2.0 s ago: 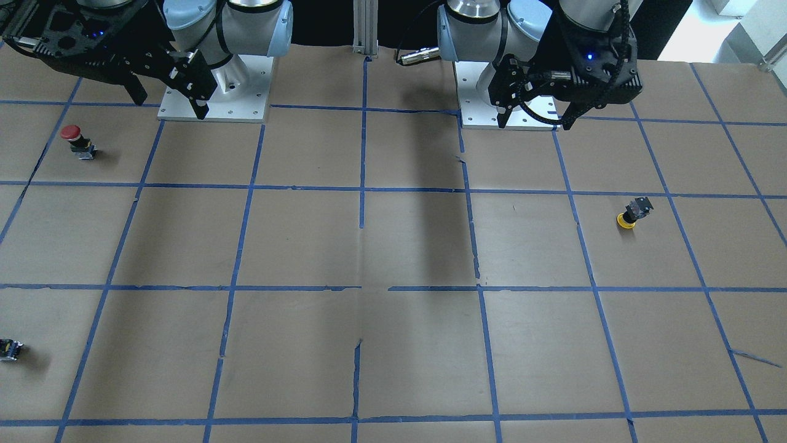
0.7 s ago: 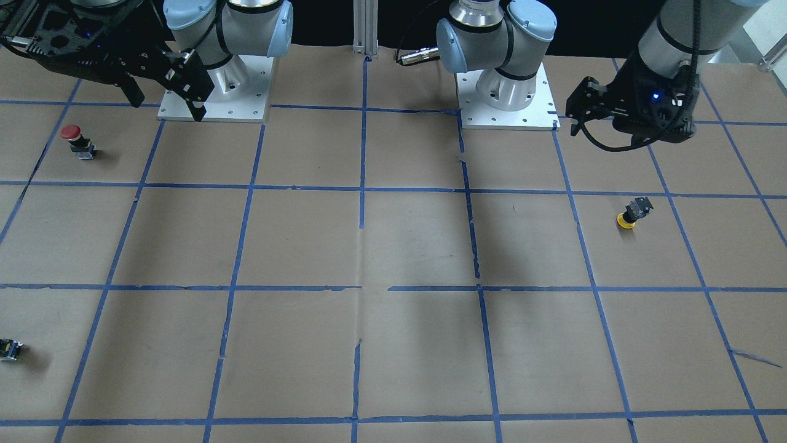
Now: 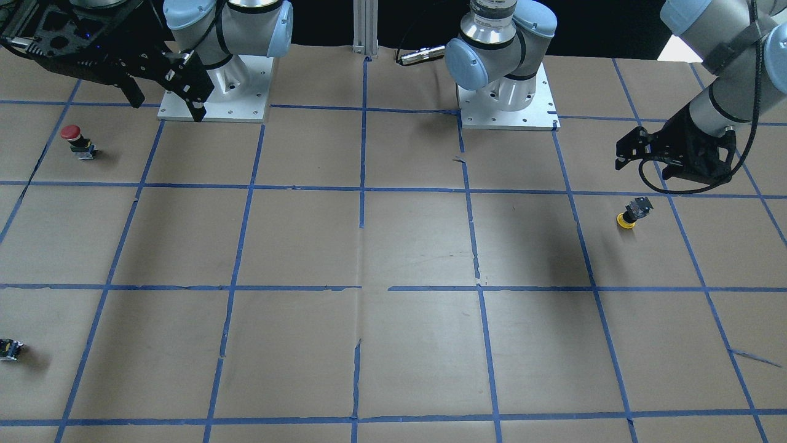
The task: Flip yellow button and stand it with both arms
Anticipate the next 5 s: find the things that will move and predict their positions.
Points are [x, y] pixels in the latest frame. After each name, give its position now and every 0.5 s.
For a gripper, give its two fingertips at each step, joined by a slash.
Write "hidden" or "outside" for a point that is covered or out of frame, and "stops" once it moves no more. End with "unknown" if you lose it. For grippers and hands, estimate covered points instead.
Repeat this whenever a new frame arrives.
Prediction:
yellow push button: [635, 213] [635, 213] [635, 213] [635, 213] [635, 213] [635, 213] [635, 214] [626, 212] [586, 198] [499, 181] [422, 115]
robot's left gripper: [660, 175]/[617, 166] [666, 194]/[626, 190] [663, 206]/[626, 202] [651, 209]/[616, 207] [647, 210]/[618, 208] [652, 207]/[626, 206] [646, 208]/[632, 207] [644, 208]/[630, 206] [598, 190]/[585, 185] [514, 180]/[501, 171] [402, 138]/[388, 124]
robot's right gripper: [200, 117]/[144, 105] [201, 117]/[145, 106] [201, 116]/[145, 105] [200, 113]/[144, 102] [201, 113]/[145, 101] [201, 115]/[145, 104] [201, 122]/[146, 110] [202, 124]/[147, 112] [208, 127]/[156, 116] [210, 127]/[183, 111] [216, 121]/[211, 93]

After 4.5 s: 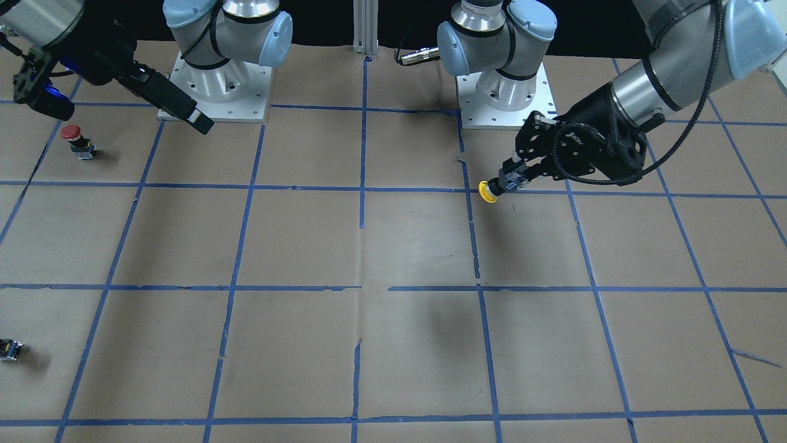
yellow push button: [503, 185] [426, 119] [349, 53] [303, 16] [290, 12] [278, 8] stops
robot's left gripper: [519, 180]/[506, 171] [406, 141]/[393, 128] [339, 59]/[332, 34] [315, 22]/outside [296, 9]/outside stops
robot's right gripper: [210, 127]/[181, 112] [216, 122]/[210, 94] [210, 104]/[221, 67] [197, 85]/[223, 42] [205, 38]/outside [216, 9]/outside [235, 2]/outside [224, 1]/outside [230, 2]/outside [240, 5]/outside outside

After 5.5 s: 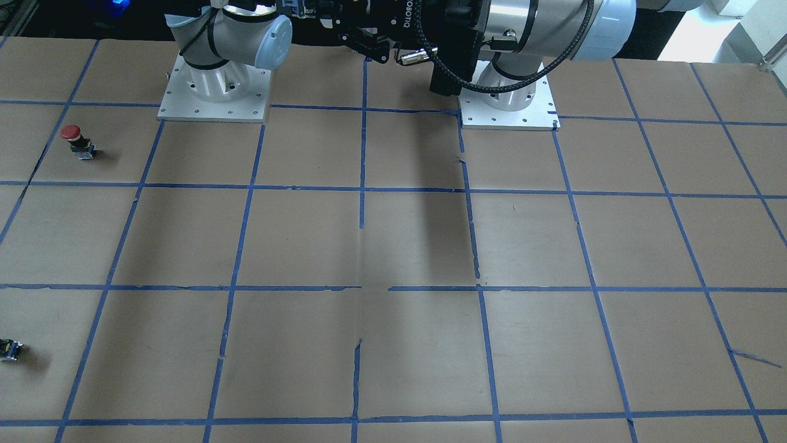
yellow push button: [274, 4] [271, 7] [252, 21] [198, 58] [143, 95] [97, 136] [54, 177] [22, 211] [22, 223] [32, 227] [41, 231]
robot's left gripper: [294, 8]/outside [305, 26]/outside [317, 43]/outside [319, 85]/[300, 20] [344, 132]/[311, 86] [389, 168]/[344, 141] [453, 187]/[399, 166] [530, 172]/[469, 160] [545, 170]/[486, 161] [552, 179]/[491, 170] [557, 181]/[495, 173]
robot's right gripper: outside outside [248, 22]/[257, 2] [218, 71]/[215, 59] [157, 91]/[139, 85] [103, 141]/[80, 138] [54, 177]/[32, 176] [35, 212]/[12, 213] [37, 227]/[15, 227] [49, 232]/[29, 233] [56, 232]/[36, 232]

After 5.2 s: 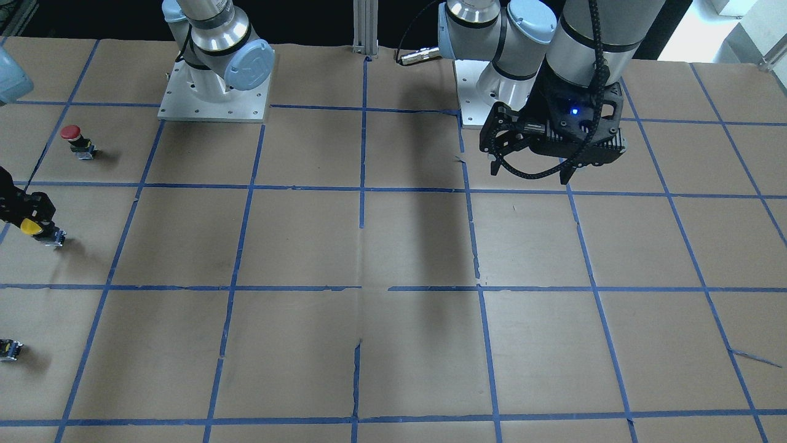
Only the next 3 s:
robot's right gripper: [56, 232]/[37, 231] [59, 231]/[34, 231] [61, 229]/[30, 229] [52, 201]/[6, 199] [66, 155]/[17, 148] [162, 143]/[108, 135] [222, 102]/[165, 96]

